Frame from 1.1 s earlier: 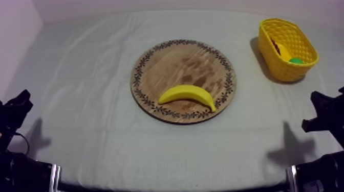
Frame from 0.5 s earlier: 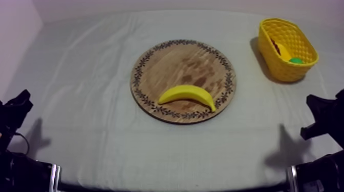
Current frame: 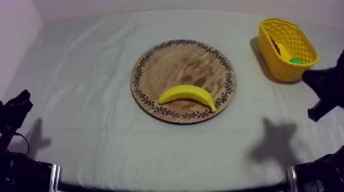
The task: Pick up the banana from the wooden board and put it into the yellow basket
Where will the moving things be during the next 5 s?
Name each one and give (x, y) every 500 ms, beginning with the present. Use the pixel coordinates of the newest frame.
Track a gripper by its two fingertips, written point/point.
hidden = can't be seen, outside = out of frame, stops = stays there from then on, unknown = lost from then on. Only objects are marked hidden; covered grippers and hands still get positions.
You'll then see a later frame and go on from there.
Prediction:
yellow banana: (188, 94) (188, 94) (188, 94) (188, 94) (188, 94) (188, 94) (188, 94) (188, 94) (188, 94) (187, 94) (192, 89)
robot's right gripper: (309, 82)/(311, 80) (300, 20)/(302, 18) outside (222, 22)/(223, 16) (218, 58)/(218, 51) (219, 85)/(217, 43) (215, 90)/(214, 45) (204, 92)/(207, 54) (195, 103)/(198, 69) (189, 107)/(192, 78) (190, 98)/(192, 85)

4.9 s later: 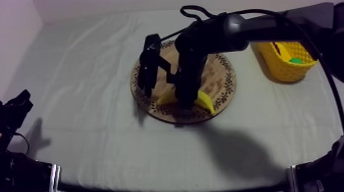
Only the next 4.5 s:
yellow banana: (186, 97) (219, 57) (260, 26) (283, 22) (290, 32) (285, 39) (283, 44) stops
robot's right gripper: (189, 99)/(191, 86) (210, 71)/(213, 58) (261, 25)/(267, 14) (290, 23)/(297, 15) (291, 35)/(297, 28) (288, 43)/(299, 32) (298, 41)/(299, 40) (311, 74)/(311, 73) (314, 101)/(314, 101) (316, 101)/(317, 100)

